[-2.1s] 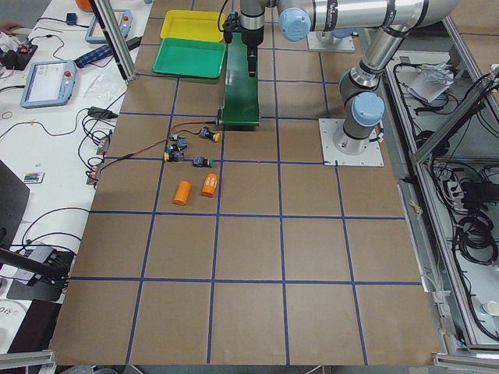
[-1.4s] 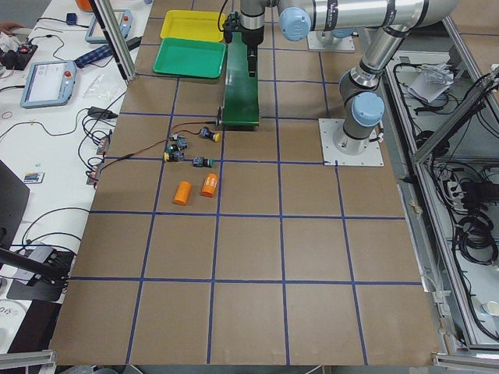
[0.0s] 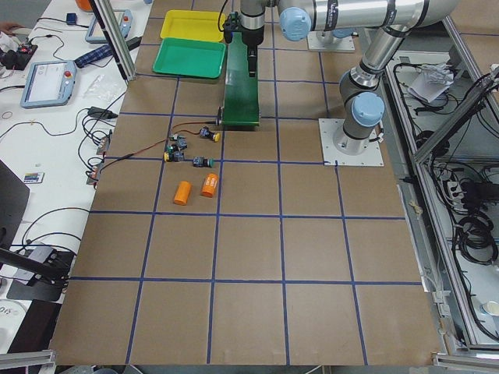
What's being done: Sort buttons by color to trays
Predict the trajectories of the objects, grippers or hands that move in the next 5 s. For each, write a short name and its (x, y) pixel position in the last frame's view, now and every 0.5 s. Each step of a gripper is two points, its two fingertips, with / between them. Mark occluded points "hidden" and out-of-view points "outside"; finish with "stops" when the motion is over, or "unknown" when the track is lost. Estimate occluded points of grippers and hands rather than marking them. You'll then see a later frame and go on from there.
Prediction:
robot's left gripper: (252, 77)/(252, 61) (253, 80)/(252, 64) (245, 98)/(246, 81) (218, 132)/(224, 114) (182, 160)/(191, 141) (171, 181)/(177, 161) (173, 190)/(177, 170) (175, 194)/(179, 174) (176, 197)/(180, 177) (175, 199)/(181, 180) (176, 200)/(182, 181)

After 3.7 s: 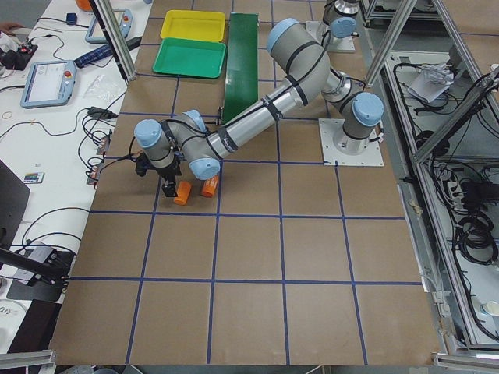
plain orange cylinder: (182, 192) (182, 192) (182, 192) (183, 192) (184, 191) (186, 181) (196, 145) (210, 125) (224, 111) (232, 110) (235, 109)
robot's left gripper: (176, 196)/(180, 176) (176, 198)/(181, 178) (175, 200)/(181, 180) (177, 201)/(182, 182) (179, 202)/(184, 184) (181, 196)/(186, 178) (188, 161)/(193, 143) (212, 128)/(215, 111) (222, 117)/(226, 102) (230, 118)/(234, 104) (233, 120)/(237, 105)

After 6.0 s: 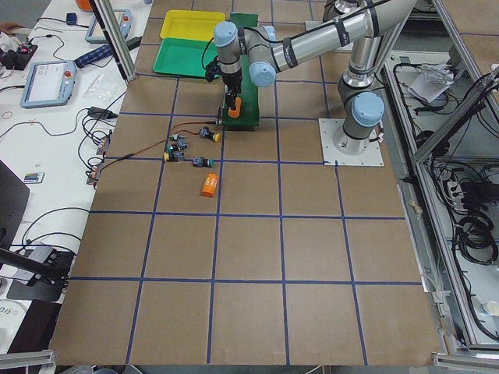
plain orange cylinder: (235, 108) (236, 105) (236, 102) (237, 100) (237, 97) (237, 95) (237, 92) (237, 89) (237, 86) (238, 84) (238, 81)
orange cylinder with white print: (209, 185) (209, 185) (209, 185) (209, 185) (209, 185) (209, 185) (210, 185) (210, 184) (210, 184) (211, 183) (213, 164)
robot's left gripper: (234, 110)/(239, 95) (221, 125)/(224, 108) (209, 162)/(214, 144) (203, 185)/(209, 166) (203, 187)/(209, 169) (202, 188)/(208, 170) (202, 190)/(209, 172) (202, 191)/(209, 173) (205, 195)/(212, 177) (207, 194)/(213, 177) (209, 174)/(215, 157)

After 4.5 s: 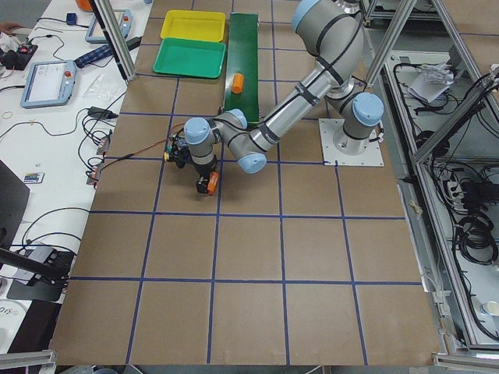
plain orange cylinder: (238, 83) (238, 81) hidden hidden hidden hidden hidden hidden (239, 65) (239, 63) (239, 60)
orange cylinder with white print: (211, 183) (213, 163) (222, 144) (233, 125) (242, 108) (243, 110) (243, 107) (242, 105) (242, 103) hidden hidden
robot's left gripper: (207, 194)/(213, 177) (210, 171)/(215, 154) (224, 135)/(227, 119) (238, 120)/(241, 105) (240, 117)/(242, 103) (242, 118)/(244, 102) (240, 108)/(243, 92) (233, 112)/(235, 96) (219, 146)/(221, 128) (207, 162)/(209, 144) (200, 167)/(203, 149)

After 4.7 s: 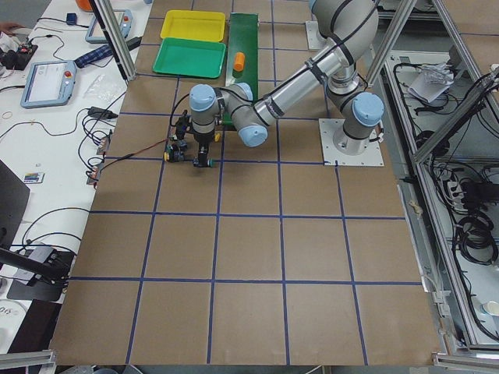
plain orange cylinder: (239, 62) (239, 59) (239, 57) (239, 54) hidden hidden hidden hidden (240, 43) (240, 41) (240, 39)
orange cylinder with white print: hidden hidden (242, 91) (242, 89) (242, 86) (242, 84) hidden hidden hidden hidden (242, 70)
green push button: (203, 162) (203, 162) (203, 162) (203, 154) (215, 132) (232, 108) (236, 109) (238, 111) (239, 111) hidden hidden
robot's left gripper: (203, 164)/(206, 146) (200, 168)/(203, 150) (202, 168)/(204, 155) (201, 163)/(202, 155) (208, 137)/(209, 129) (234, 113)/(235, 105) (239, 113)/(240, 106) (237, 115)/(238, 108) (233, 114)/(234, 97) (210, 122)/(211, 105) (199, 147)/(198, 129)

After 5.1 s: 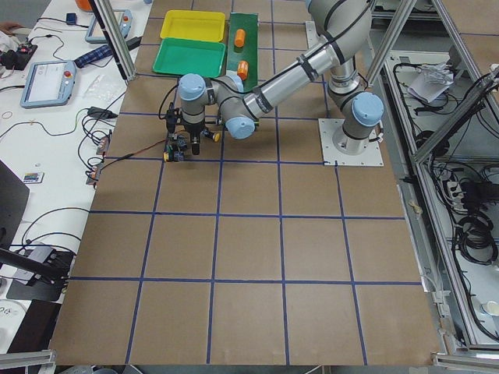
plain orange cylinder: (240, 38) (240, 36) (240, 34) (240, 32) (240, 30) (240, 28) (240, 26) (240, 24) (241, 22) stops
orange cylinder with white print: (242, 70) (242, 68) (242, 66) (242, 63) (243, 61) (243, 58) (243, 56) (243, 54) hidden hidden hidden
green push button: hidden hidden (238, 97) (238, 95) (239, 92) (239, 89) (239, 86) (239, 84) hidden hidden hidden
yellow push button: (174, 157) (174, 157) (174, 157) (174, 157) (175, 153) (177, 147) (179, 140) (202, 114) (221, 110) (236, 110) (236, 111)
robot's left gripper: (197, 152)/(196, 134) (189, 163)/(189, 146) (187, 164)/(187, 149) (184, 163)/(183, 150) (184, 163)/(184, 151) (183, 159)/(183, 153) (189, 146)/(189, 139) (213, 118)/(213, 112) (237, 111)/(238, 105) (244, 114)/(245, 109) (245, 116)/(246, 109)

